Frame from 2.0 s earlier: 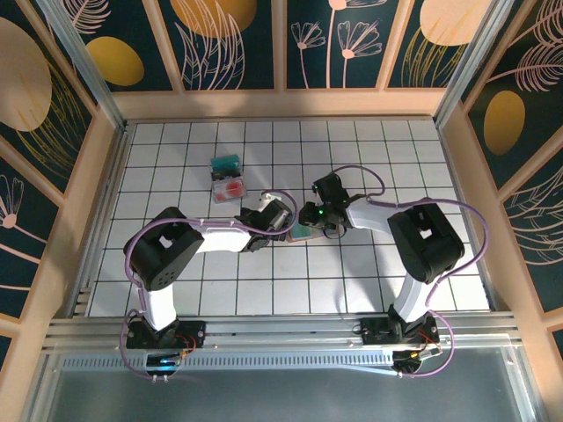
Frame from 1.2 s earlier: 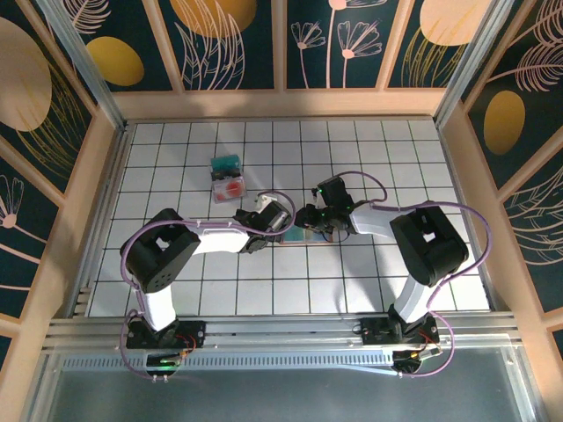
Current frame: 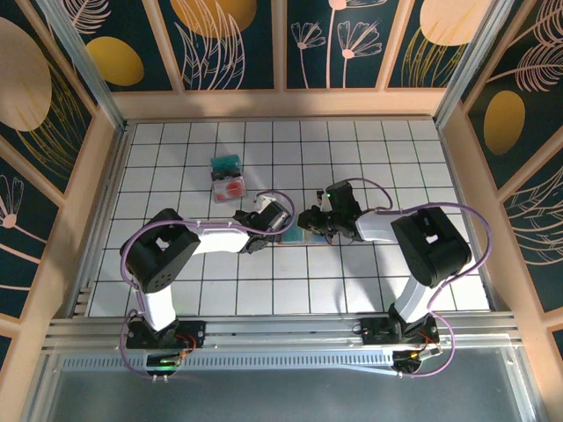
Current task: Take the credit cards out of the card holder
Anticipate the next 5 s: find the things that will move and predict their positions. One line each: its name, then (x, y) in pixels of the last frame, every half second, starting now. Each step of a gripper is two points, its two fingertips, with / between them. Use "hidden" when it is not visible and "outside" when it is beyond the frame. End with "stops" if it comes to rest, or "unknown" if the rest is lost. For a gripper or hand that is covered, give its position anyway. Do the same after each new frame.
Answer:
teal credit card: (293, 229) (293, 228) (293, 228) (295, 226) (297, 225) (298, 225) (299, 225) (299, 225) (299, 225) (300, 225) (305, 223)
robot's right gripper: (297, 223)/(300, 224) (293, 221)/(297, 222) (295, 221)/(298, 223) (299, 219)/(302, 221) (301, 219)/(303, 220) (304, 220)/(305, 220) (304, 220)/(305, 220) (304, 220)/(304, 220) (304, 220)/(304, 220) (305, 220)/(305, 220) (311, 217)/(311, 217)

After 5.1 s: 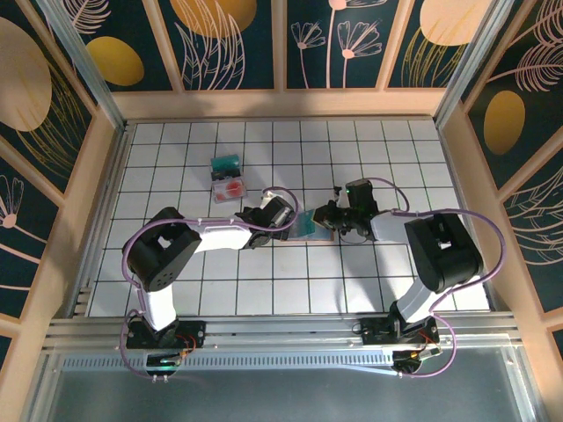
teal credit card: (306, 222) (318, 216) (321, 209) (310, 199) (300, 193) (296, 191) (289, 188) (268, 177) (248, 166) (236, 159) hidden
robot's left gripper: (256, 214)/(284, 220) (256, 214)/(284, 221) (254, 209)/(284, 215) (262, 185)/(290, 186) (277, 183)/(291, 185) (287, 183)/(290, 183) (289, 184)/(289, 184) (260, 169)/(260, 169) (236, 155)/(236, 155) (229, 153)/(229, 153) (229, 157)/(229, 157)
robot's right gripper: (312, 217)/(313, 217) (323, 211)/(323, 211) (328, 204)/(328, 204) (319, 191)/(319, 191) (303, 186)/(303, 186) (298, 184)/(298, 184) (296, 186)/(300, 185) (303, 182)/(318, 180) (316, 176)/(339, 177) (325, 177)/(351, 181) (329, 179)/(355, 184)

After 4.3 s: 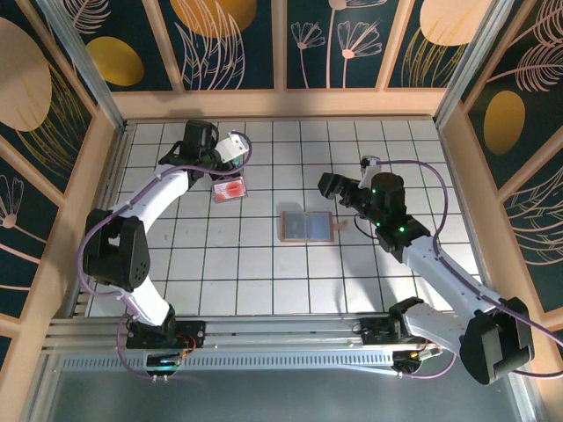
robot's left gripper: (229, 153)/(229, 153) (230, 156)/(230, 156) (228, 157)/(228, 157) (229, 158)/(229, 158) (227, 156)/(228, 159) (222, 145)/(224, 148) (217, 120)/(223, 127) (197, 111)/(230, 125) (186, 157)/(217, 156) (183, 183)/(210, 174) (184, 187)/(210, 176)
robot's right gripper: (322, 176)/(347, 179) (327, 178)/(353, 183) (329, 179)/(356, 185) (329, 179)/(356, 184) (330, 179)/(356, 184) (329, 179)/(355, 184) (327, 182)/(353, 187) (319, 190)/(346, 194) (305, 205)/(329, 206) (288, 219)/(306, 217) (287, 228)/(305, 225)

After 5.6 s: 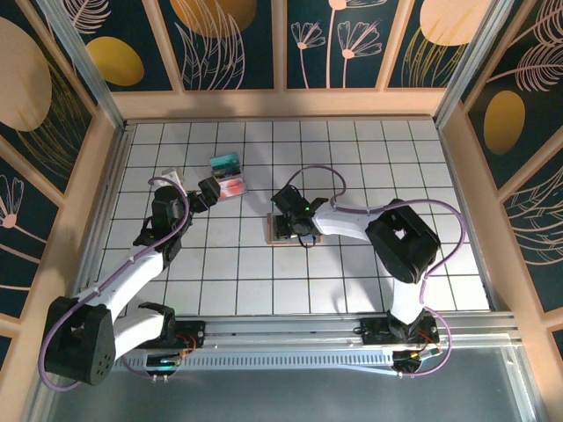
robot's left gripper: (185, 188)/(211, 177) (185, 187)/(211, 177) (185, 187)/(211, 176) (185, 187)/(211, 177) (184, 187)/(211, 177) (184, 186)/(211, 177) (190, 182)/(219, 176) (208, 188)/(238, 186) (226, 199)/(258, 202) (237, 212)/(267, 216) (243, 216)/(273, 220)
robot's right gripper: (280, 230)/(291, 227) (283, 230)/(296, 226) (276, 229)/(291, 224) (269, 235)/(284, 230) (272, 233)/(282, 229) (284, 228)/(295, 224) (300, 226)/(312, 223) (315, 227)/(324, 226) (327, 217)/(336, 217) (313, 209)/(318, 210) (296, 220)/(301, 221)

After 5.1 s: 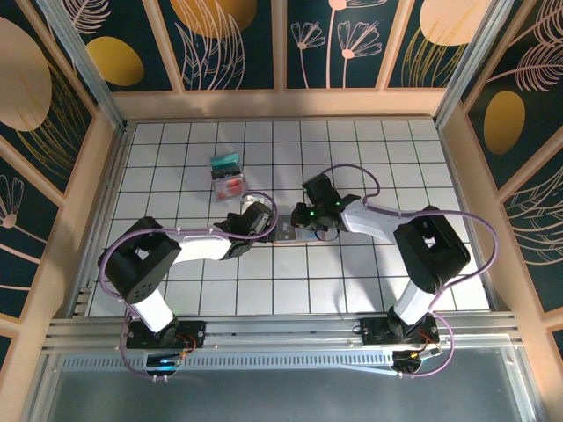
black credit card: (285, 227) (285, 227) (285, 228) (285, 228) (285, 228) (284, 228) (283, 228) (283, 227) (285, 226) (289, 224) (296, 222)

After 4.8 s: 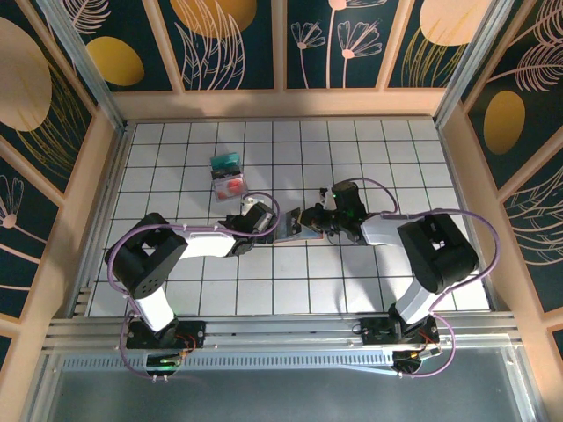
black credit card: (293, 222) (300, 222) (306, 215) (304, 199) (301, 189) (296, 187) (290, 185) (279, 178) (259, 166) (243, 162) (232, 162)
robot's left gripper: (240, 220)/(269, 223) (240, 220)/(269, 224) (242, 221)/(271, 223) (241, 199)/(270, 194) (265, 185)/(284, 184) (280, 179)/(287, 179) (282, 176)/(282, 176) (281, 172)/(281, 172) (258, 162)/(258, 162) (241, 160)/(241, 160) (229, 154)/(229, 154)
robot's right gripper: (299, 219)/(299, 219) (306, 219)/(306, 219) (311, 213)/(311, 213) (314, 199)/(314, 199) (307, 184)/(307, 184) (297, 184)/(297, 184) (295, 184)/(295, 184) (293, 183)/(302, 181) (317, 173)/(339, 170) (356, 170)/(383, 175) (350, 175)/(378, 182)

